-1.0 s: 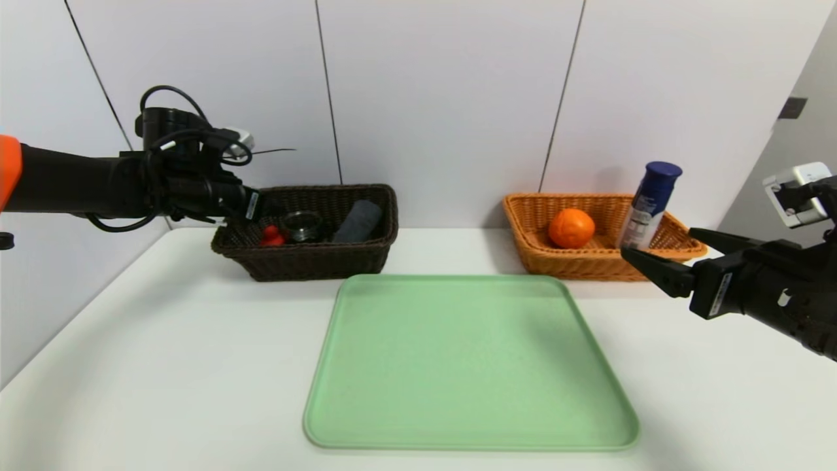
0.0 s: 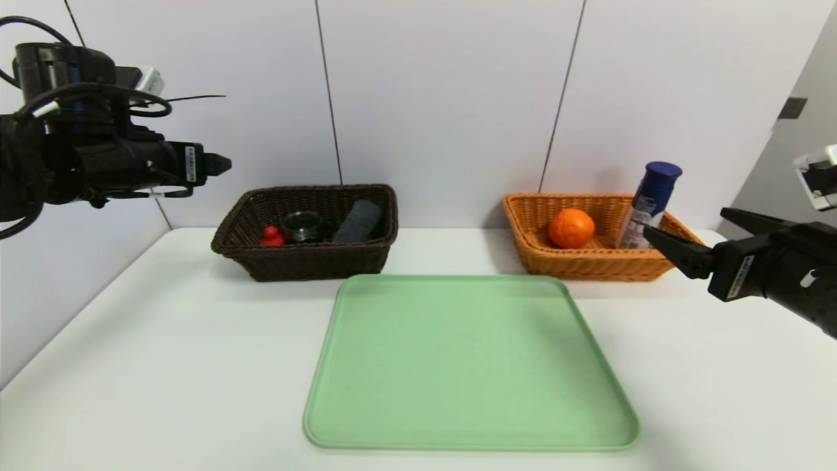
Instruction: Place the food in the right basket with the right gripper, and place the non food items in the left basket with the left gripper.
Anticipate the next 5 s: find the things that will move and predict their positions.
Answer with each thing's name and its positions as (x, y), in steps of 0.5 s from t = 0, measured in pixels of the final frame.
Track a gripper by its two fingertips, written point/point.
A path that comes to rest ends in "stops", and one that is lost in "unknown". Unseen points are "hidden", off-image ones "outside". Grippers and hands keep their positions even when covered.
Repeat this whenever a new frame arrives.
robot's left gripper: (165, 160)/(229, 163) (108, 167)/(187, 169) (35, 212)/(129, 211) outside/(95, 250) outside/(69, 300) outside/(59, 350) outside/(42, 415) outside outside outside outside
robot's right gripper: (650, 227)/(724, 212) (674, 229)/(755, 214) (712, 256)/(803, 239) (753, 277)/outside (779, 306)/outside (790, 334)/outside (805, 366)/outside (835, 449)/outside outside outside outside

